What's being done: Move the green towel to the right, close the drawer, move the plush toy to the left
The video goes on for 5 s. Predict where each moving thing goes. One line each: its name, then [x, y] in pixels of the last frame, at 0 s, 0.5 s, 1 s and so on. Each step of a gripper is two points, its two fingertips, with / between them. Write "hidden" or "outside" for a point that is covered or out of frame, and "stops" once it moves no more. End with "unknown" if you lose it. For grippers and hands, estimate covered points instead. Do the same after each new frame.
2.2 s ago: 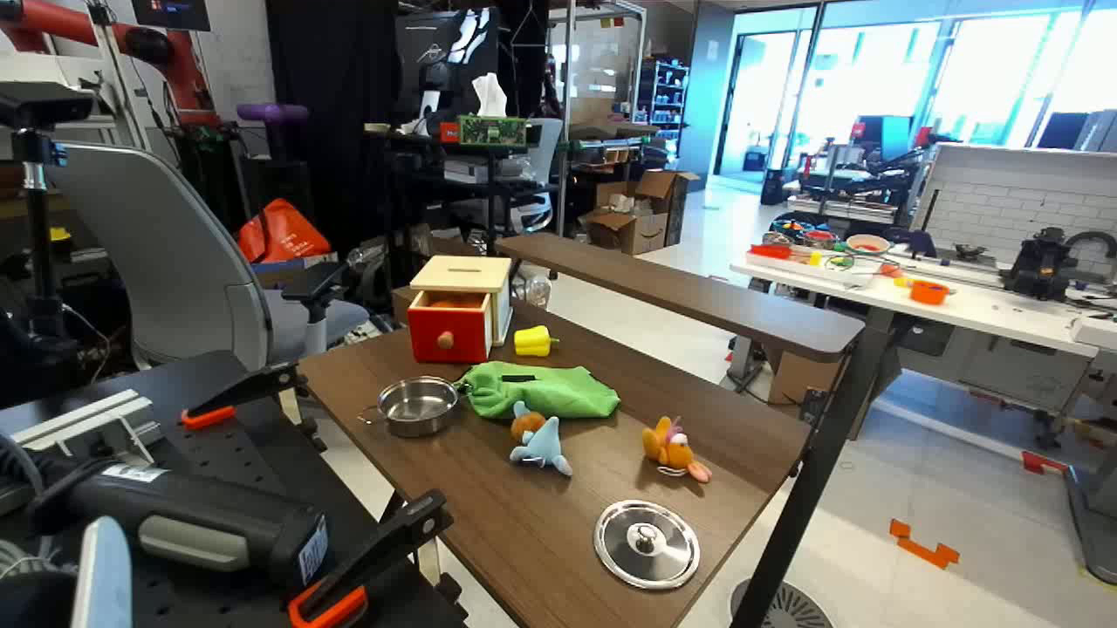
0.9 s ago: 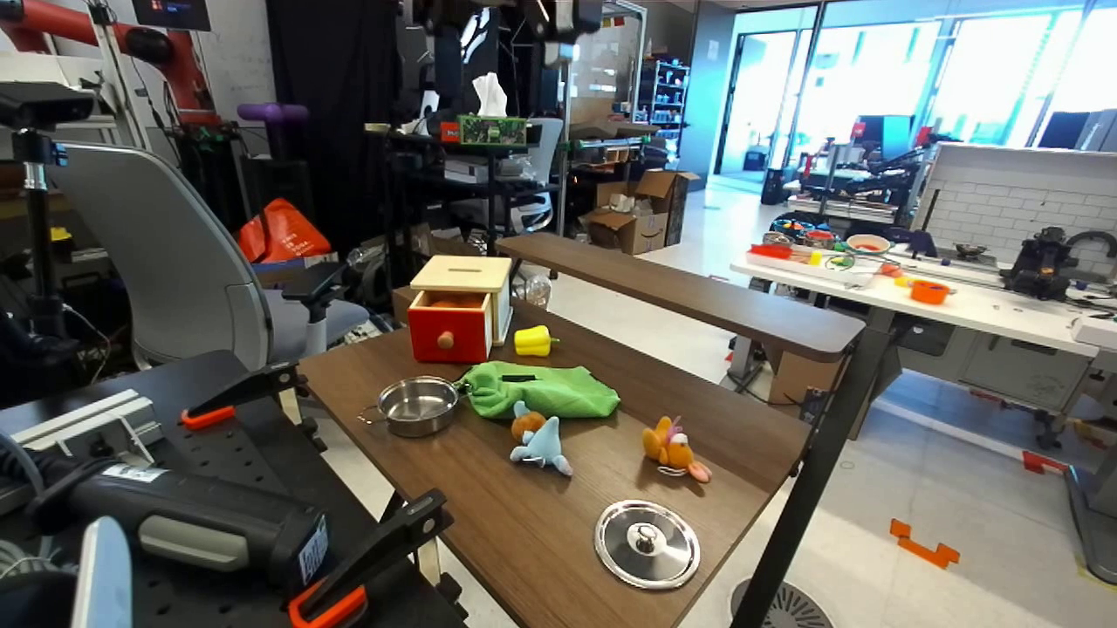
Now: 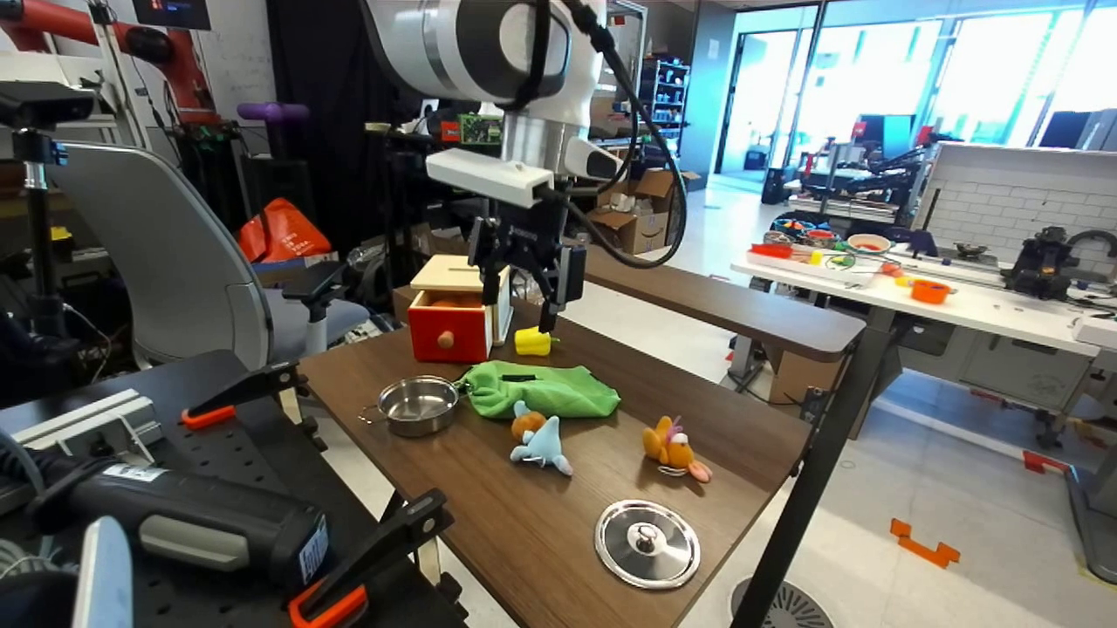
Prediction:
green towel: [539, 391] [539, 391] [542, 392] [549, 392] [589, 398] [630, 404] [659, 406] [656, 402] [646, 398] stops
gripper: [543, 330]/[491, 305] [545, 378]/[496, 355] [554, 399]/[507, 378] [565, 411]/[517, 389] [598, 416]/[549, 393] [646, 427]/[596, 400] [683, 430]/[632, 402] [675, 419]/[623, 394] [633, 381]/[575, 364] [569, 368]/[506, 360] [510, 368]/[445, 366]

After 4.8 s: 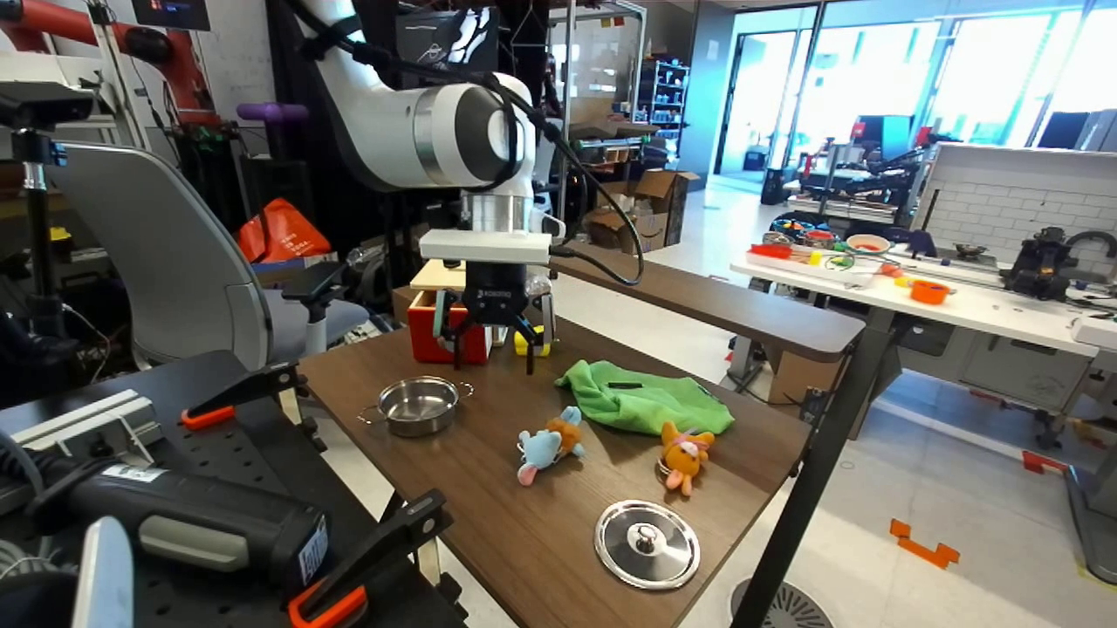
gripper: [529, 372]/[464, 368] [489, 352]/[426, 352] [476, 337]/[414, 339] [471, 337]/[412, 338] [475, 335]/[417, 336] [477, 327]/[422, 329] [481, 321]/[429, 324] [487, 325]/[435, 327] [510, 337]/[456, 339] [526, 334]/[468, 332] [574, 368]/[511, 355]

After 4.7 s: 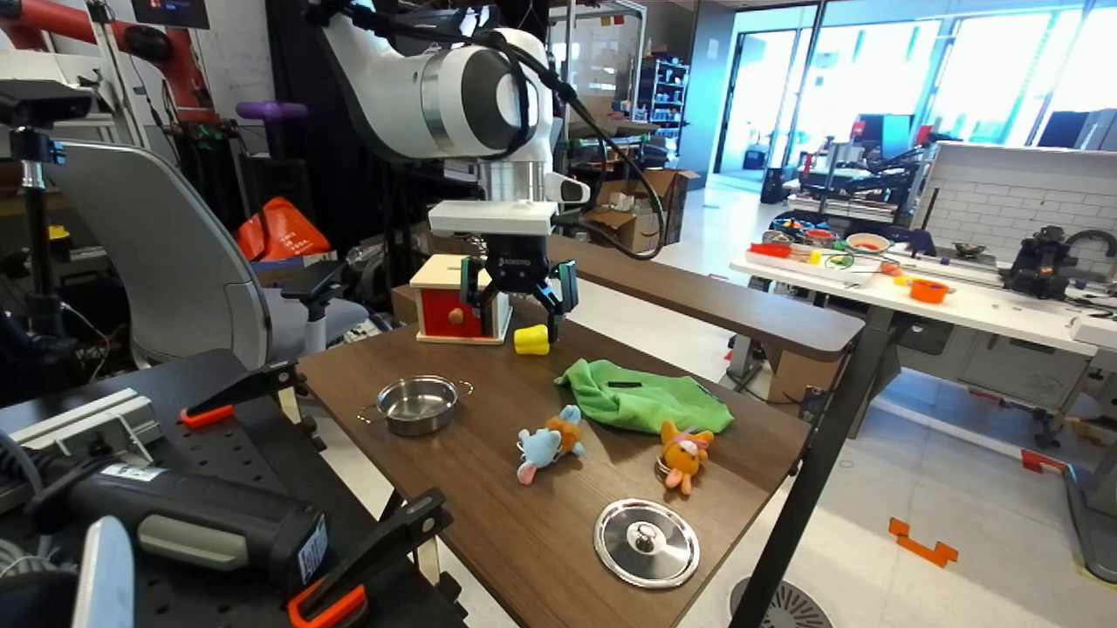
blue plush toy: [550, 443] [550, 443] [550, 443] [550, 443] [555, 433] [549, 400] [513, 352] [489, 347] [481, 347] [493, 357] [497, 362]
gripper: [550, 341]/[490, 334] [590, 391]/[525, 375] [589, 426]/[527, 404] [576, 443]/[535, 427] [568, 434]/[561, 431] [564, 389]/[561, 387] [521, 347]/[517, 346] [487, 337]/[483, 336] [486, 340]/[482, 339] [498, 351]/[494, 350] [520, 356]/[488, 350]

